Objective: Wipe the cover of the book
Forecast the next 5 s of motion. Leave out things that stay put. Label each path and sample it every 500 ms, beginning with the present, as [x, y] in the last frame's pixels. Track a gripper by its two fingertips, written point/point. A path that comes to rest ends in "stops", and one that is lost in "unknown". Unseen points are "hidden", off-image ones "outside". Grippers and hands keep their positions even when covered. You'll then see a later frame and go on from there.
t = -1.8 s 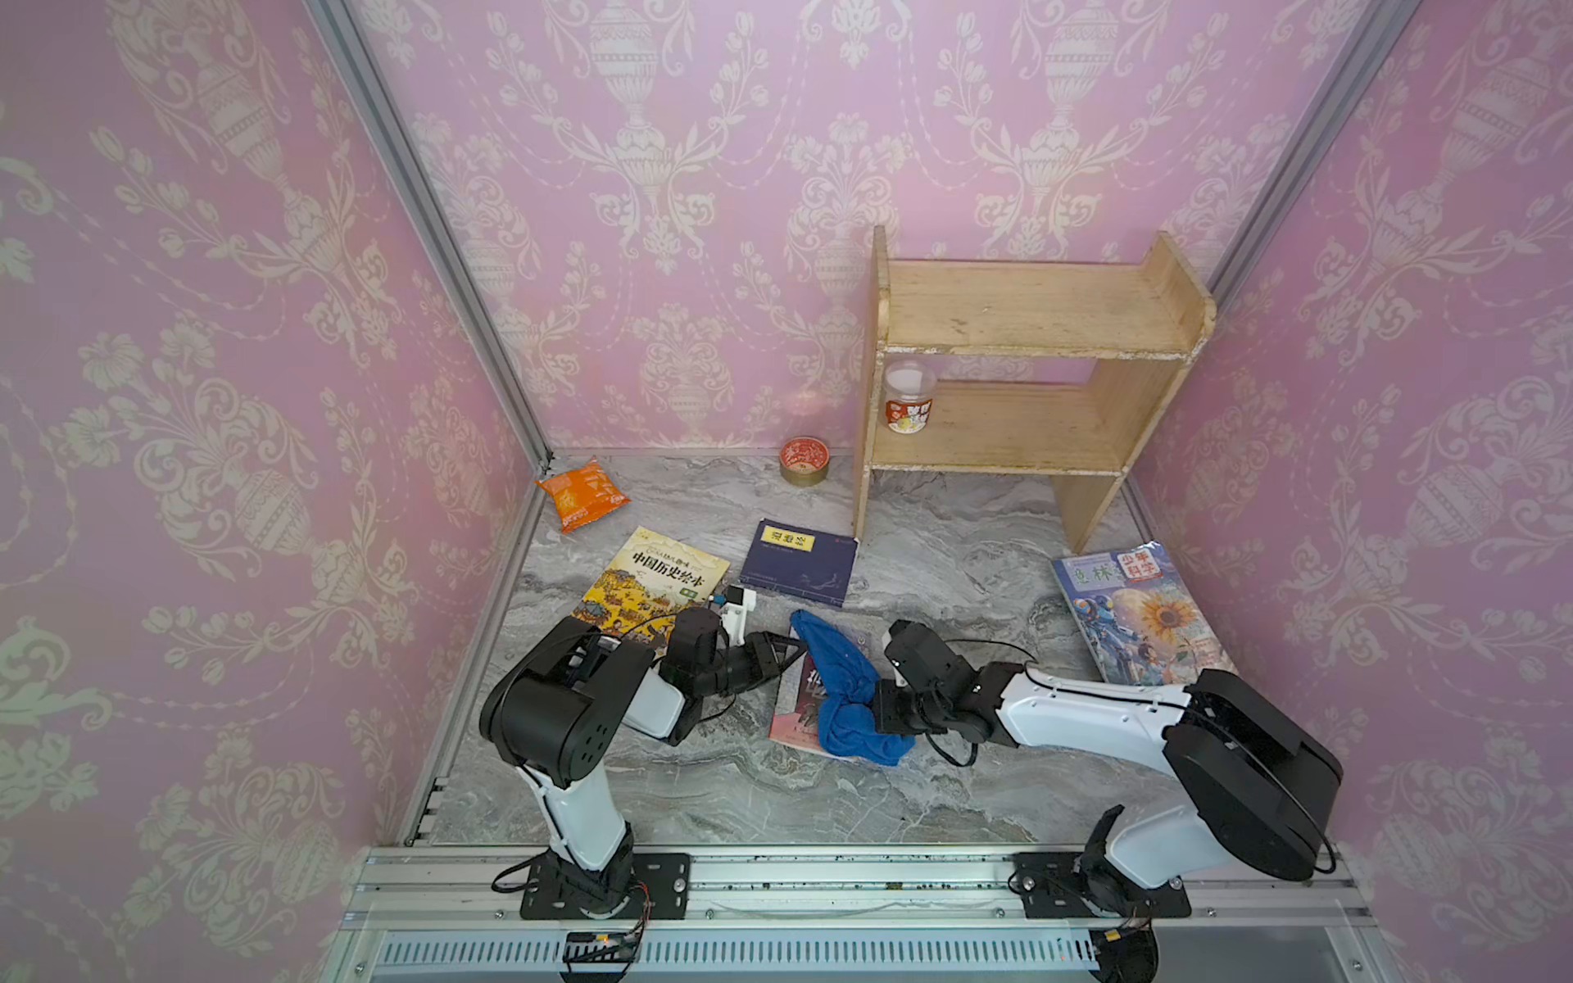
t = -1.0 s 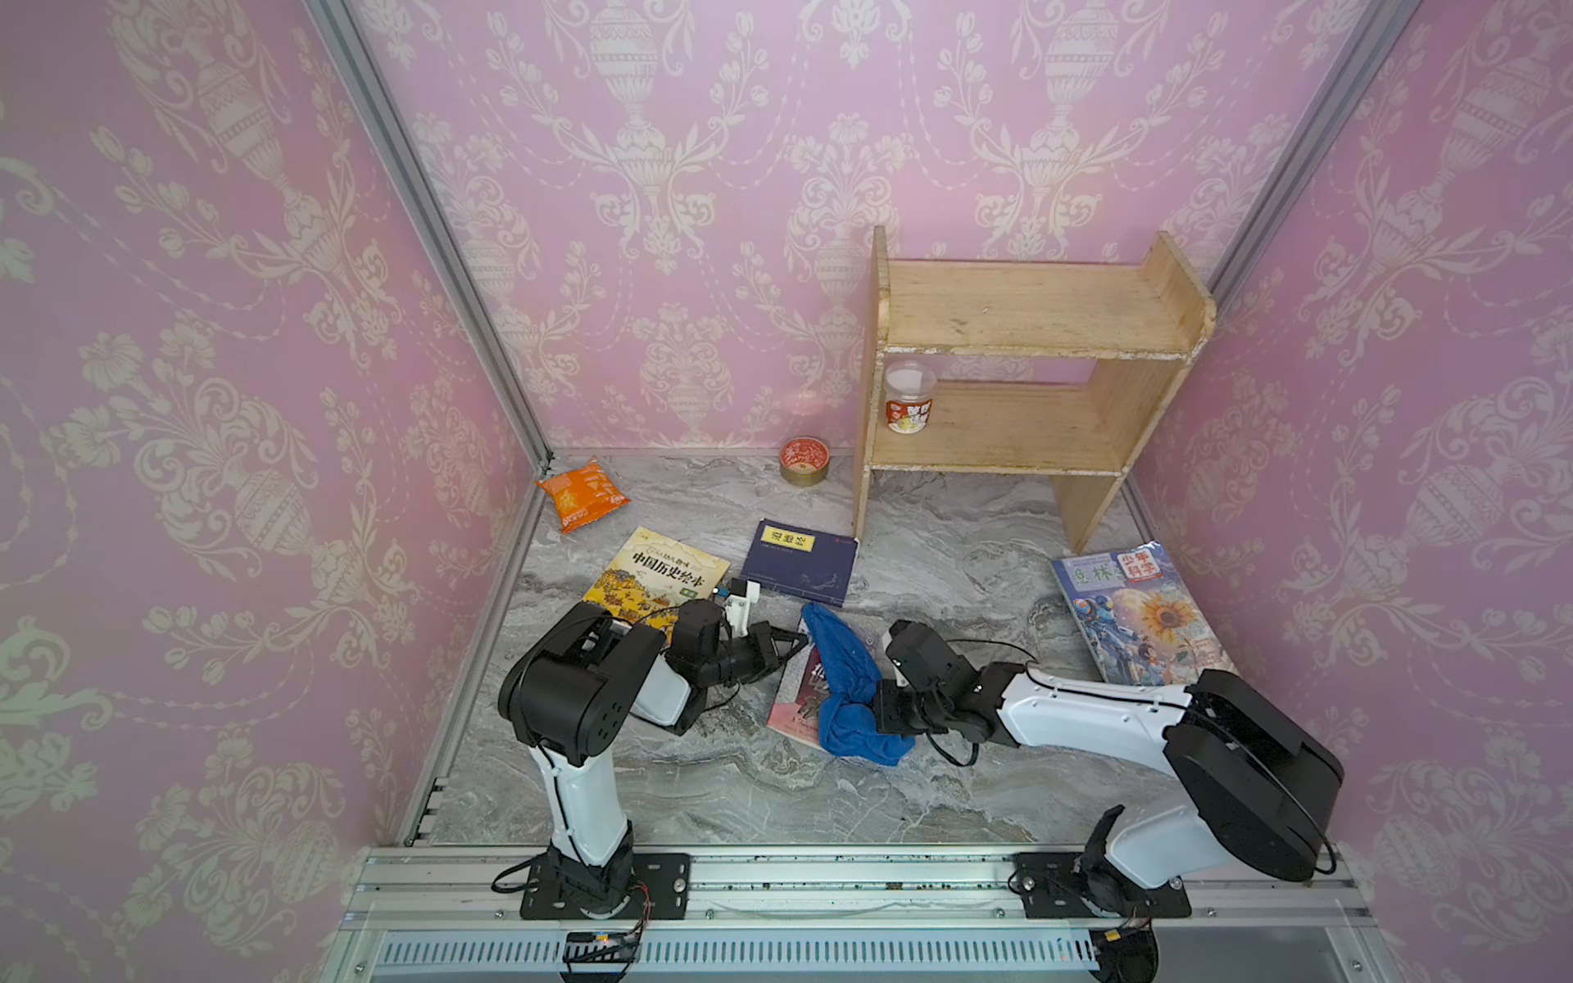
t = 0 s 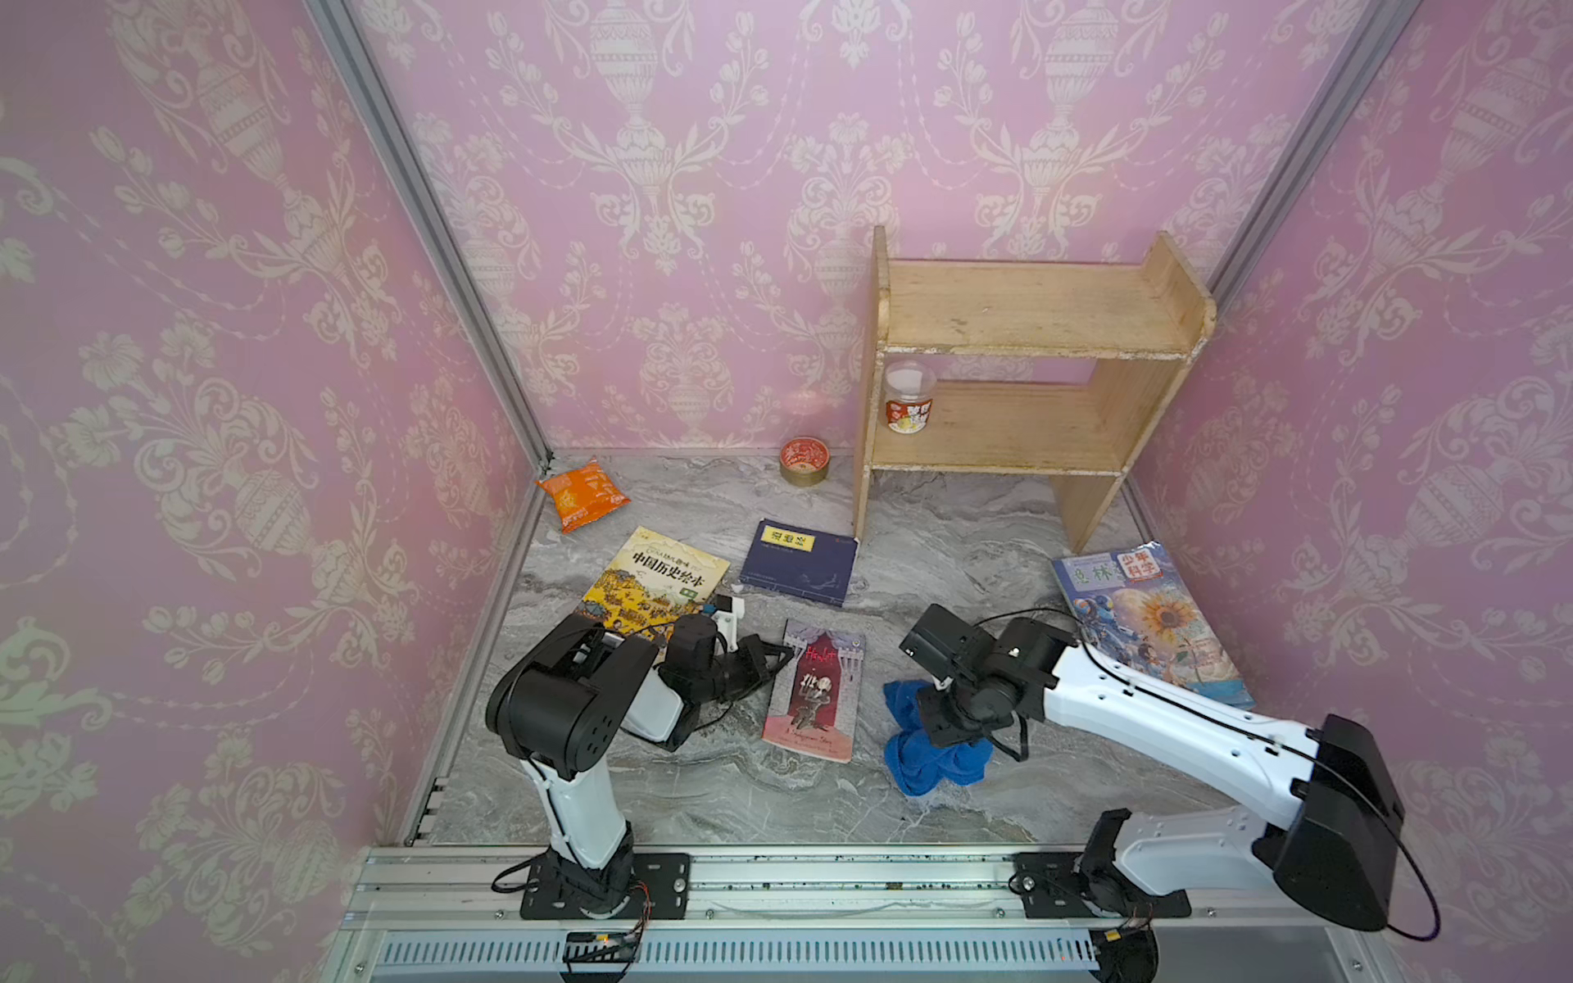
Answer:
blue cloth: [934, 742] [916, 726] [904, 713] [882, 691] [858, 700] [833, 718] [825, 738] [880, 764] [986, 711] [1090, 621] [1105, 639]
red and pink illustrated book: [816, 691] [822, 701] [829, 709] [845, 714] [847, 713] [846, 710] [846, 703] [850, 678] [925, 651] [1069, 586] [1162, 567]
robot's left gripper: [790, 655]/[792, 654] [796, 665]/[797, 663] [801, 671]/[803, 670] [815, 681]/[817, 679] [815, 680]/[817, 679] [811, 680]/[813, 678] [807, 675]/[810, 674] [816, 653]/[818, 652] [882, 628]/[884, 627] [1036, 562]/[1038, 561] [1133, 547]/[1135, 546]
robot's right gripper: [936, 725]/[943, 723] [887, 703]/[947, 682] [891, 677]/[897, 675] [877, 652]/[885, 650] [827, 689]/[835, 687] [824, 739]/[831, 738] [799, 738]/[806, 737] [874, 754]/[881, 756] [979, 700]/[987, 703] [1108, 595]/[1119, 600] [1126, 612]/[1137, 618]

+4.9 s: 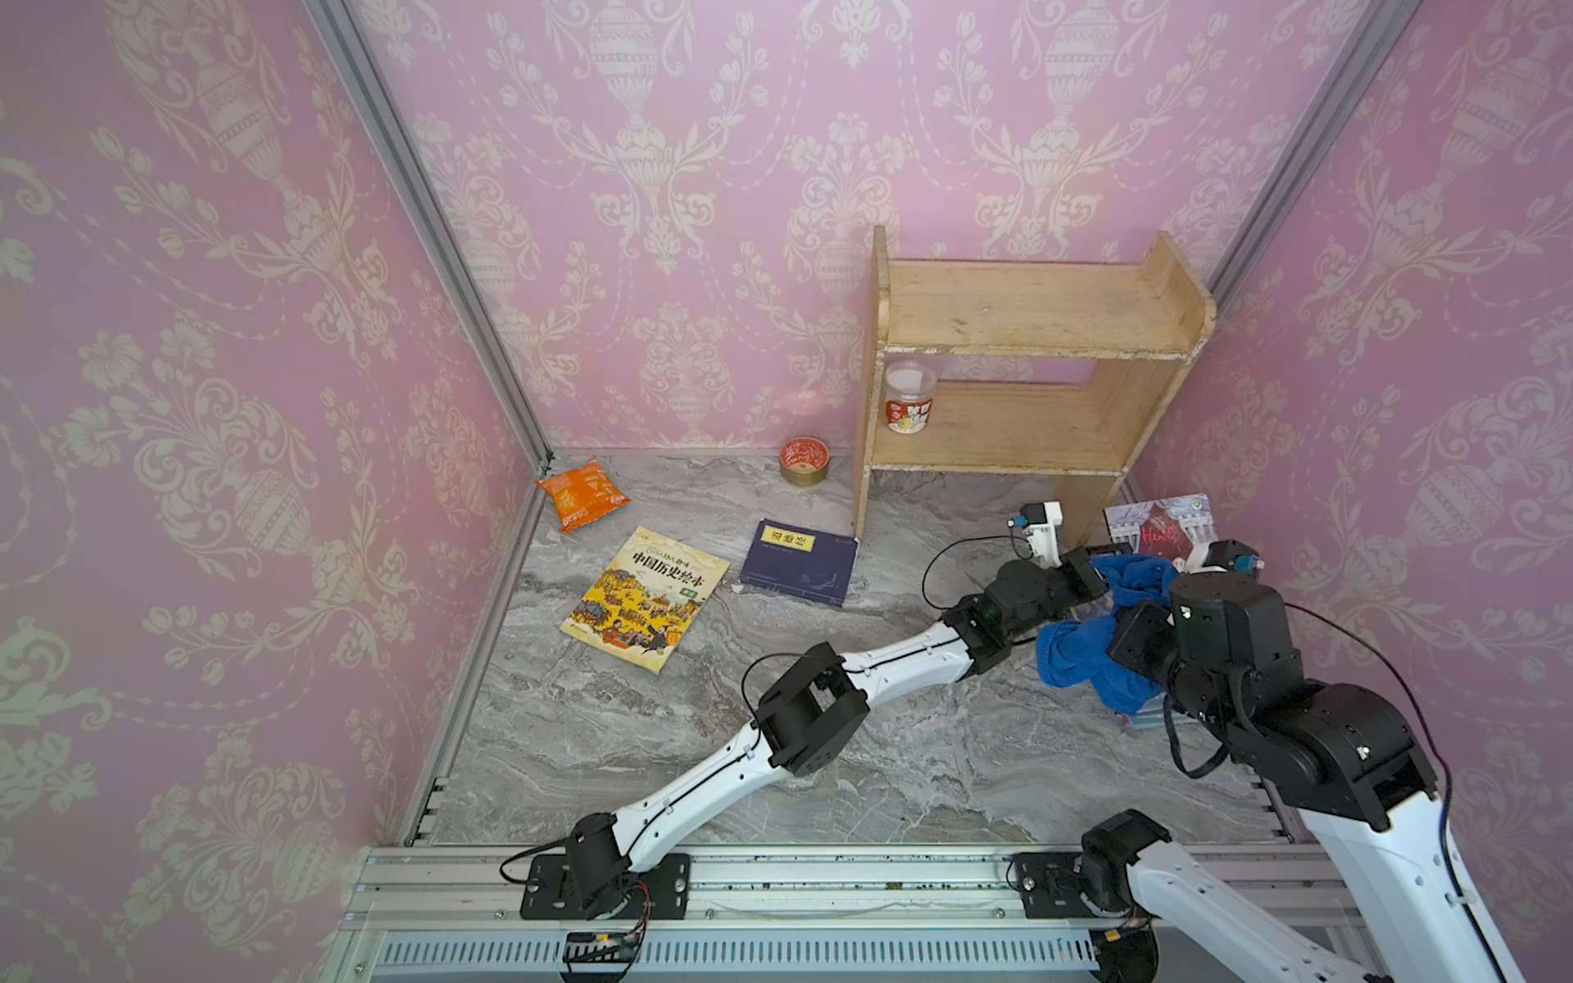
blue cloth: [1104, 636] [1108, 651] [1113, 666] [1115, 668] [1081, 666] [1024, 662] [967, 658] [917, 624] [881, 595] [873, 668] [895, 668]
red and pink illustrated book: [1165, 560] [1150, 595] [1136, 629] stops
navy book with yellow label: [799, 563] [799, 563] [799, 563] [799, 563] [799, 563] [799, 563] [799, 563] [799, 563] [801, 571] [815, 610] [833, 659]
robot's left gripper: [1125, 545]/[1127, 544] [1111, 581]/[1115, 579] [1077, 598]/[1117, 583] [1080, 603]/[1127, 590] [1075, 598]/[1133, 596] [873, 617]/[926, 626] [726, 527]/[771, 513] [739, 504]/[772, 480] [764, 528]/[799, 506] [783, 553]/[822, 539] [798, 595]/[844, 590]
robot's right gripper: [1121, 610]/[1132, 615] [1135, 633]/[1147, 638] [1131, 640]/[1143, 645] [1129, 641]/[1140, 646] [1133, 644]/[1144, 649] [1084, 657]/[1095, 660] [968, 650]/[976, 652] [913, 586]/[921, 588] [881, 572]/[889, 574] [843, 625]/[850, 627] [892, 647]/[900, 647]

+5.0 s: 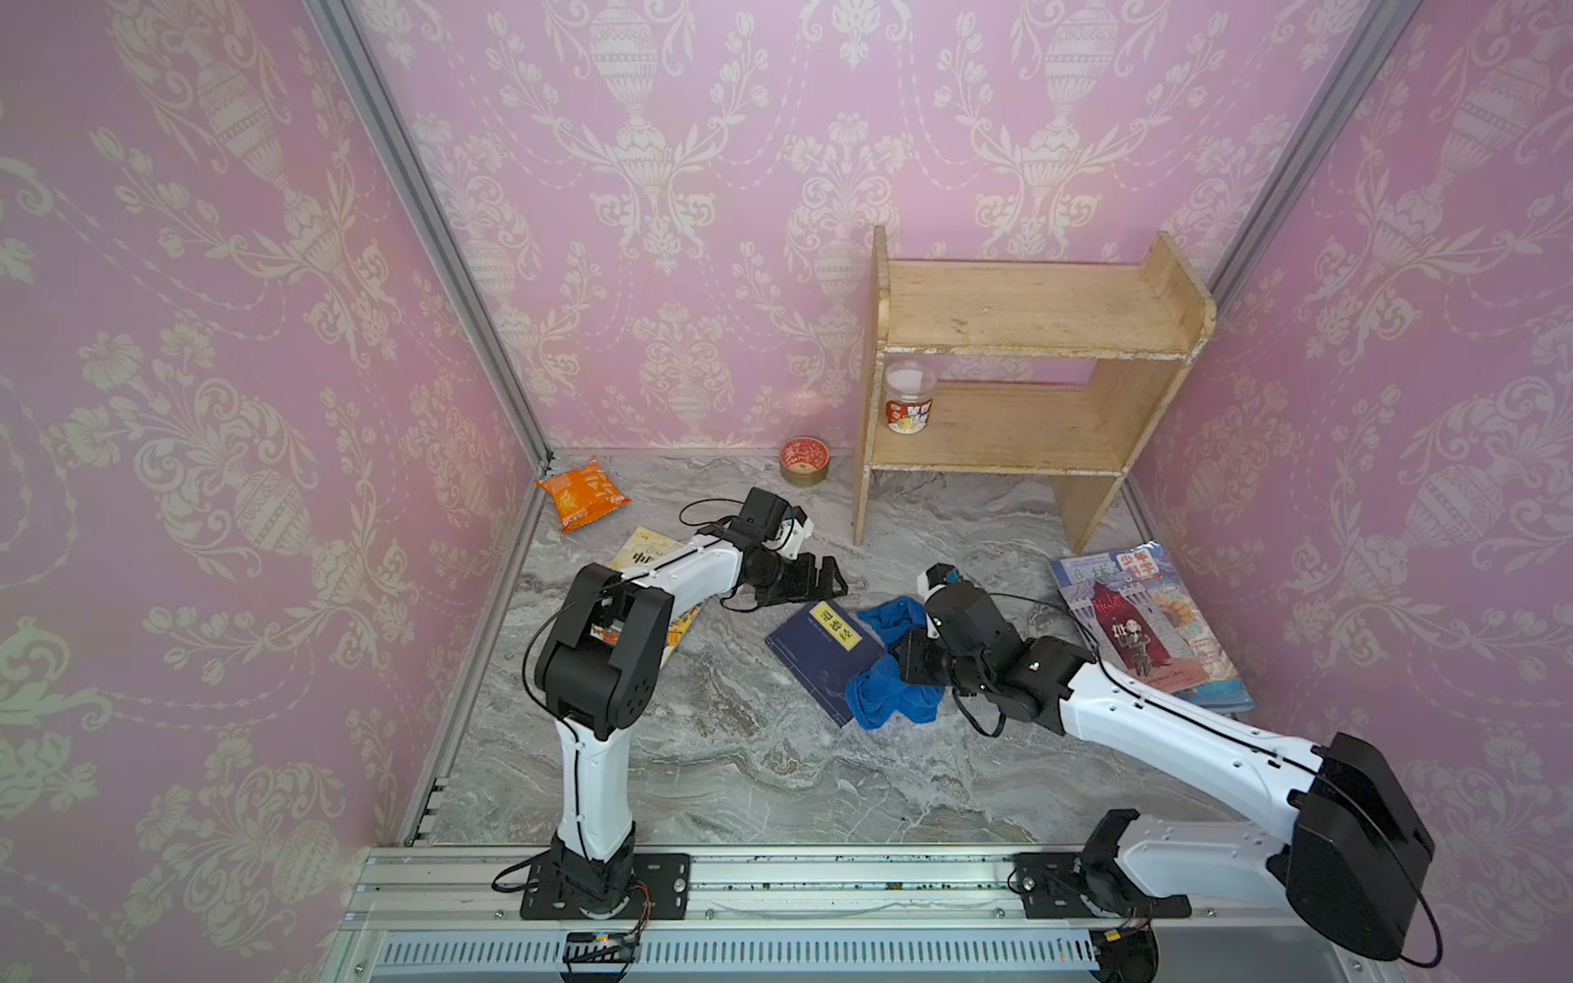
blue cloth: [895, 668] [899, 682] [900, 714] [910, 671] [918, 684] [895, 710] [855, 641] [843, 650] stops
robot's left gripper: [798, 595]/[844, 590] [753, 649]/[803, 638] [787, 647]/[835, 637] [821, 636]/[864, 624] [793, 638]/[840, 626] [795, 654]/[843, 643] [747, 620]/[801, 609] [693, 633]/[752, 624] stops
robot's right gripper: [892, 647]/[900, 647] [916, 622]/[924, 623] [905, 689]/[914, 689] [911, 610]/[921, 611] [926, 650]/[935, 650] [920, 693]/[929, 693] [880, 609]/[889, 609] [860, 643]/[869, 644] [822, 626]/[848, 629] [828, 637]/[877, 634] [844, 668]/[848, 666]

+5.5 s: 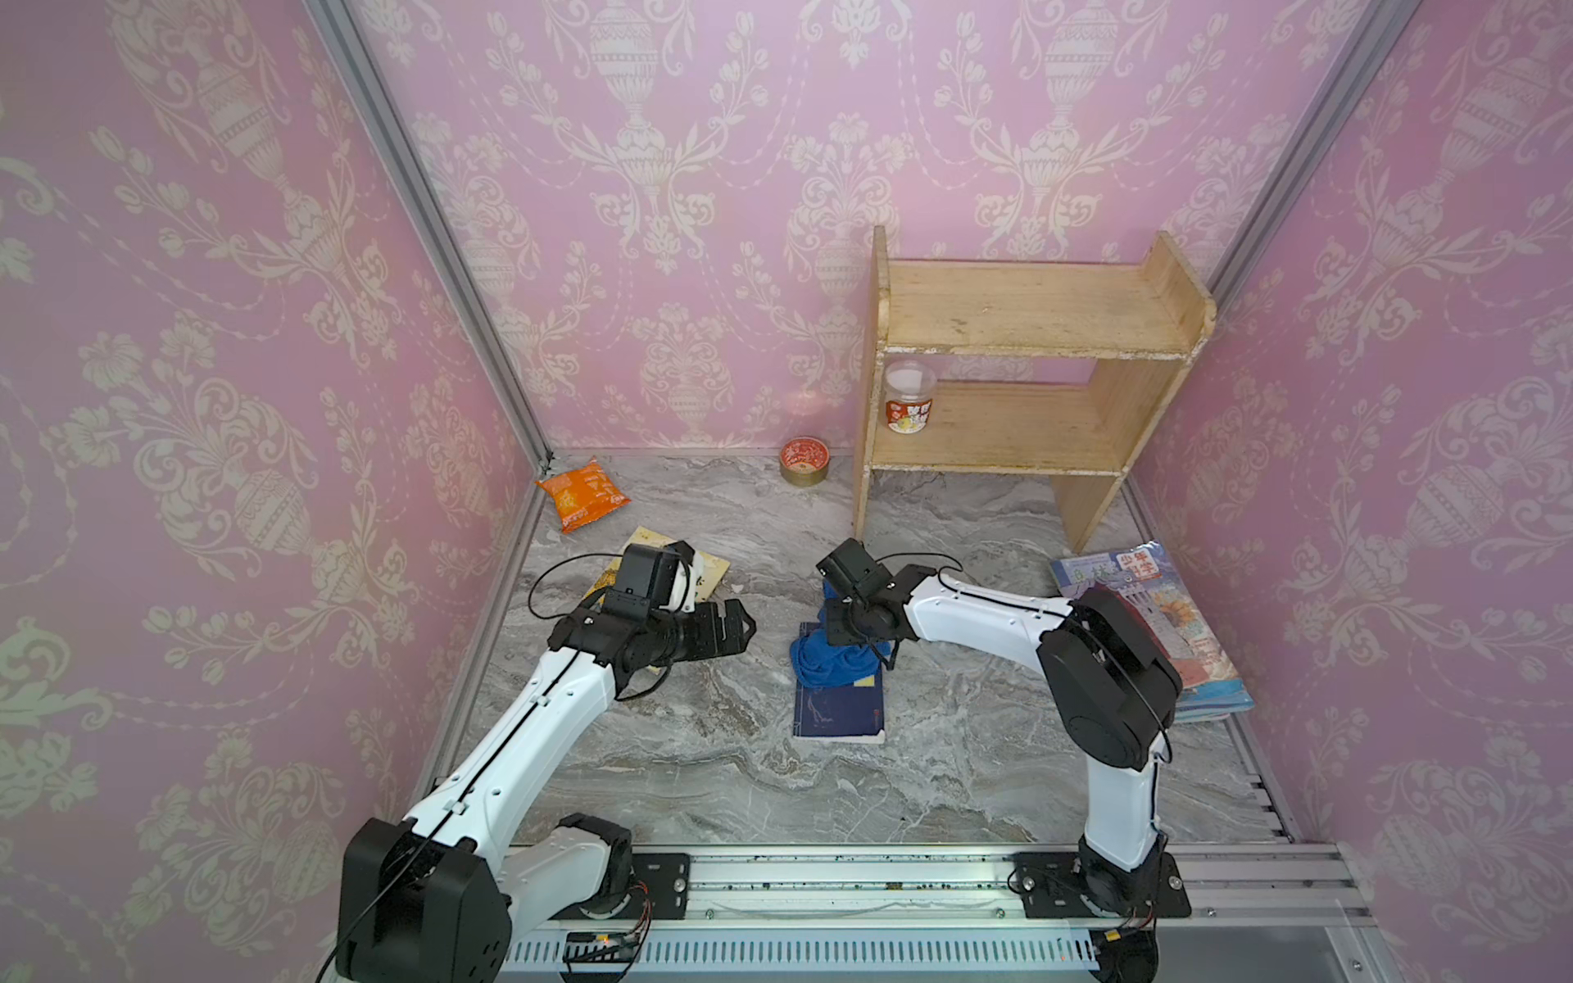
blue cloth: [836, 651] [831, 671] [842, 675] [836, 684] [811, 708] [844, 737] [904, 733] [922, 718] [909, 695] stops
navy book with yellow label: [838, 681] [838, 681] [838, 681] [833, 683] [821, 687] [856, 708] [875, 718] [874, 712] [880, 686] [850, 681] [845, 683]
robot's left gripper: [697, 638]/[754, 628] [697, 638]/[754, 628] [698, 639]/[754, 629] [701, 640]/[757, 630] [703, 641]/[759, 631] [706, 644]/[760, 632] [764, 716]/[811, 702] [830, 706]/[870, 688] [874, 702]/[900, 683] [829, 688]/[843, 679] [818, 691]/[827, 686]
robot's right gripper: [839, 627]/[842, 627] [852, 652]/[855, 652] [836, 644]/[838, 645] [816, 648]/[818, 648] [842, 673]/[845, 673] [861, 707]/[864, 707] [935, 693]/[938, 694] [929, 715]/[932, 715] [915, 700]/[917, 701] [915, 699]/[917, 699] [921, 672]/[924, 672]

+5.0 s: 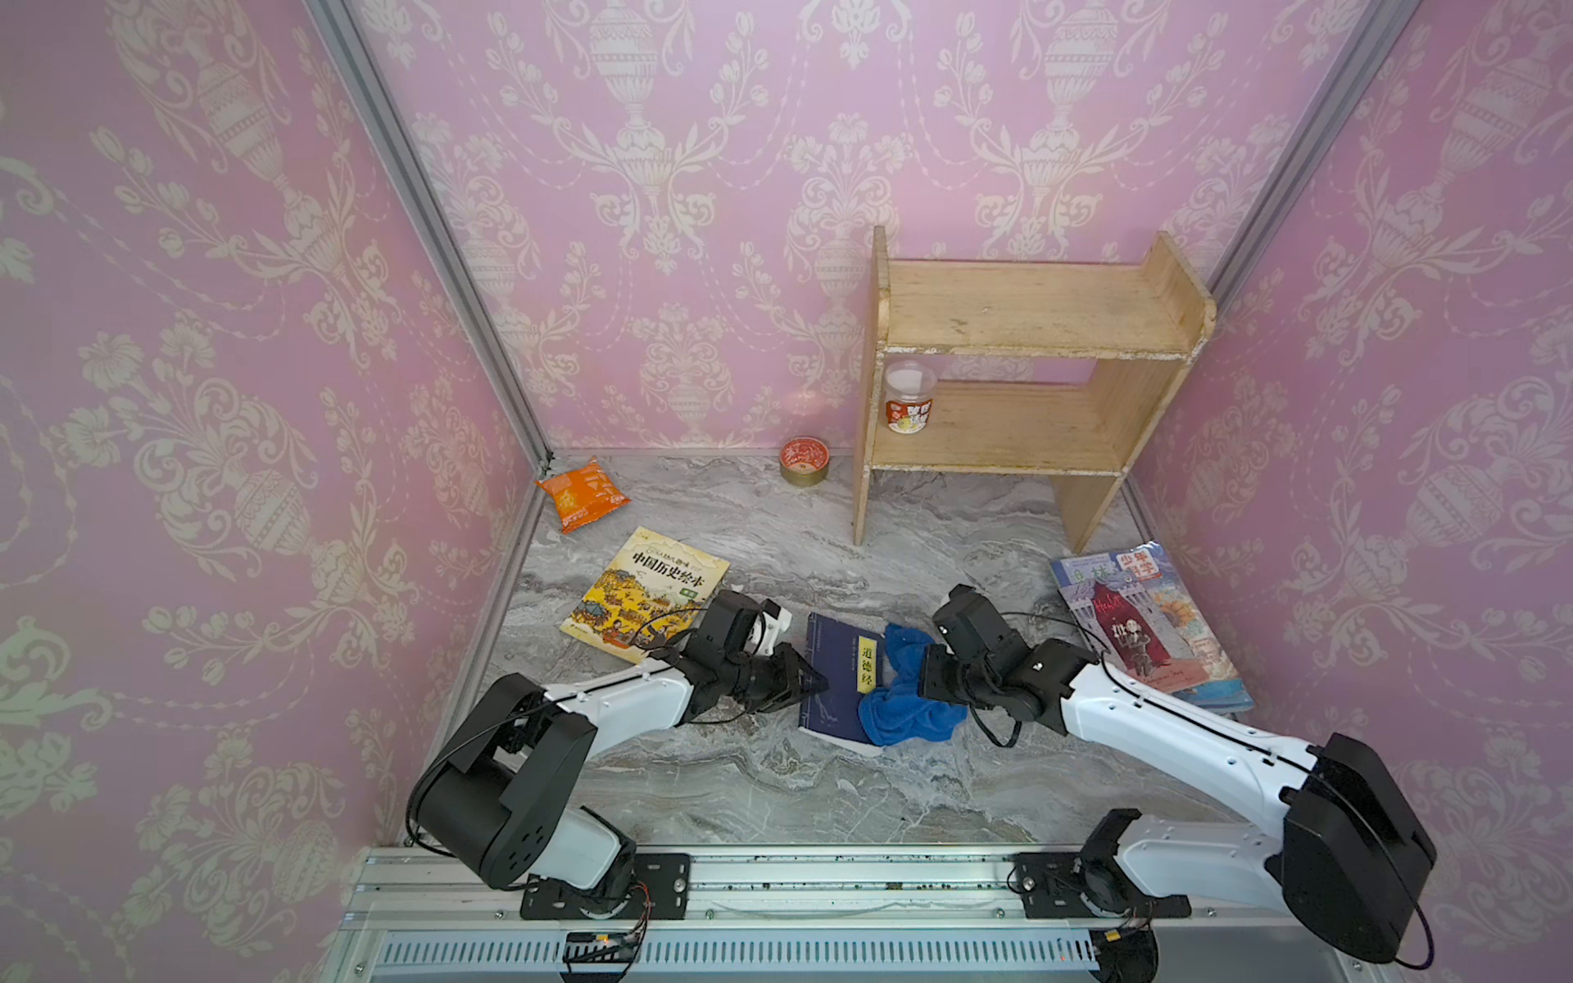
blue cloth: [909, 691] [858, 681] [836, 730] [851, 736] [865, 722] [865, 658] [879, 691] [891, 718] [895, 718] [852, 767] [936, 724]
navy book with yellow label: [845, 683] [845, 686] [836, 698] [843, 694] [849, 685] [856, 685] [861, 696] [866, 706] [868, 708] [871, 713] [912, 696]
robot's left gripper: [818, 691]/[827, 686] [816, 698]/[819, 696] [806, 711]/[809, 709] [811, 711]/[814, 709] [820, 698]/[823, 696] [827, 702]/[831, 700] [831, 718]/[834, 716] [819, 695]/[835, 684] [834, 654]/[836, 652] [836, 661]/[838, 659] [856, 648]/[858, 646]
robot's right gripper: [922, 672]/[924, 672] [859, 668]/[862, 668] [825, 733]/[828, 733] [829, 735]/[832, 735] [866, 720]/[868, 720] [849, 639]/[851, 639] [843, 687]/[845, 687] [893, 735]/[895, 735] [895, 731]/[897, 731] [826, 759]/[828, 758] [926, 739]/[929, 739]

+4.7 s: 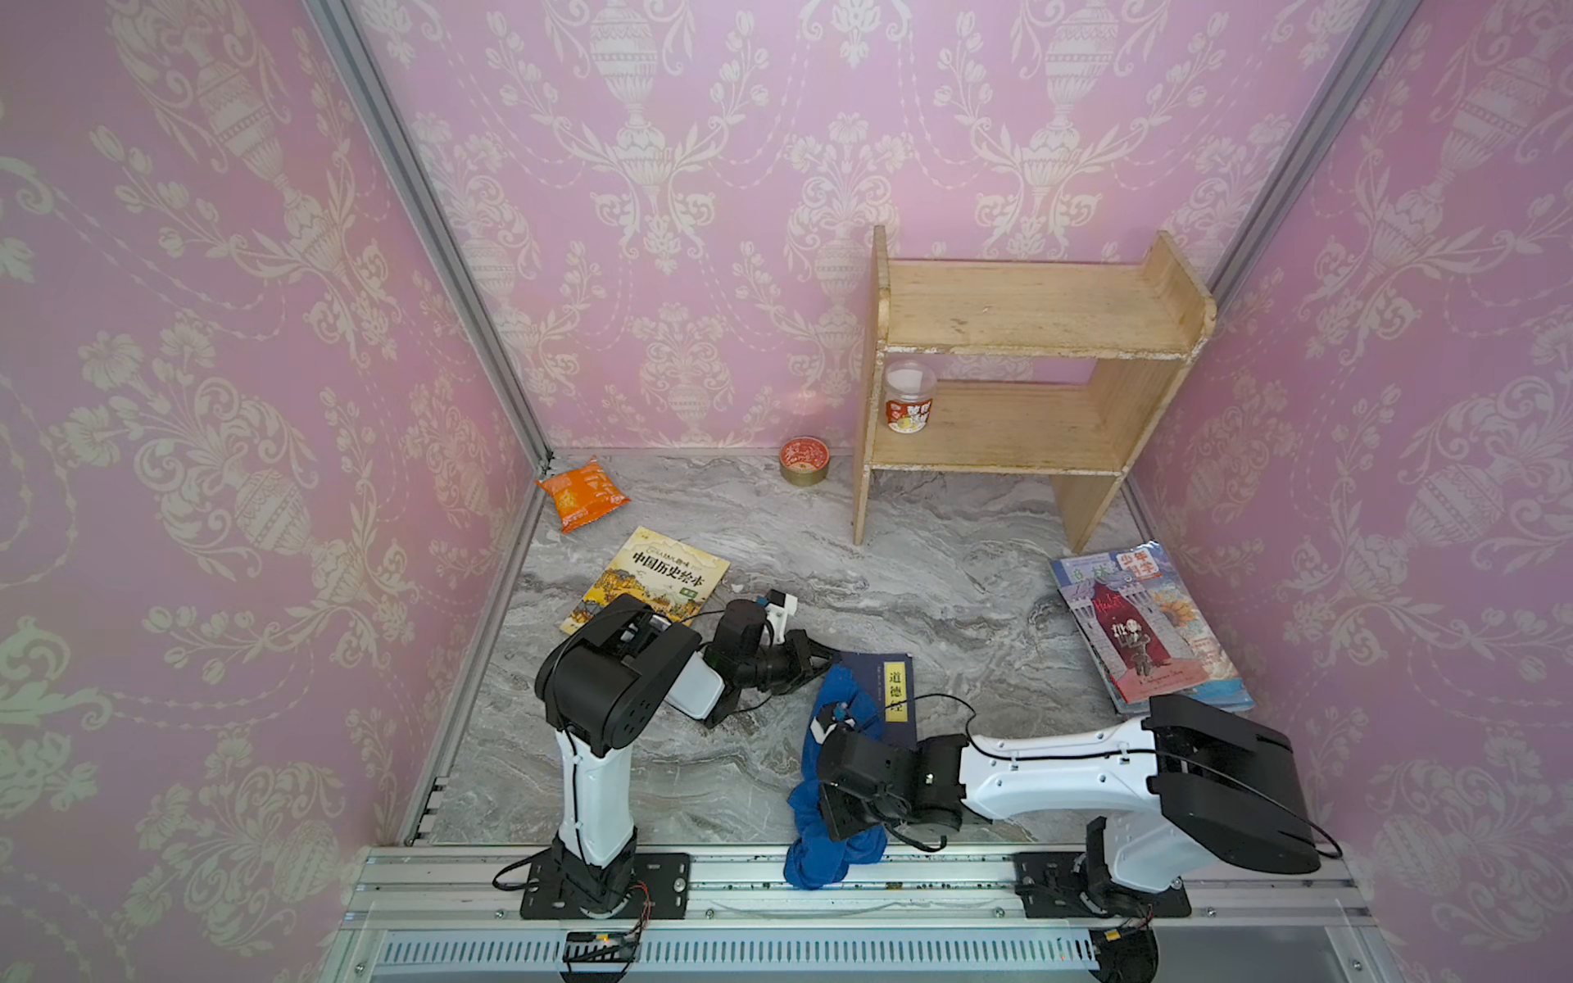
blue cloth: [836, 786] [1003, 683] [1096, 582] [1093, 595] [1089, 607] [1081, 621] [1052, 644] [1008, 681] [1032, 656] [1020, 647] [922, 661]
navy book with yellow label: [873, 715] [939, 683] [1118, 585] [1128, 602] [1138, 620] [1145, 634] stops
robot's left gripper: [837, 659]/[839, 657] [911, 615]/[914, 613] [1068, 522]/[1069, 520] [1089, 560]/[1092, 559] [1068, 583]/[1111, 565] [1064, 568]/[1122, 562] [914, 619]/[967, 612] [707, 530]/[753, 501] [584, 563]/[627, 523] [568, 579]/[613, 544] [602, 594]/[644, 560]
robot's right gripper: [823, 807]/[826, 806] [1021, 662]/[1024, 663] [1125, 553]/[1128, 555] [1125, 573]/[1127, 575] [1121, 582]/[1123, 584] [1113, 589]/[1116, 591] [1072, 611]/[1075, 613] [1024, 653]/[1026, 655] [1060, 632]/[1062, 633] [1047, 612]/[1049, 614] [910, 633]/[913, 633]

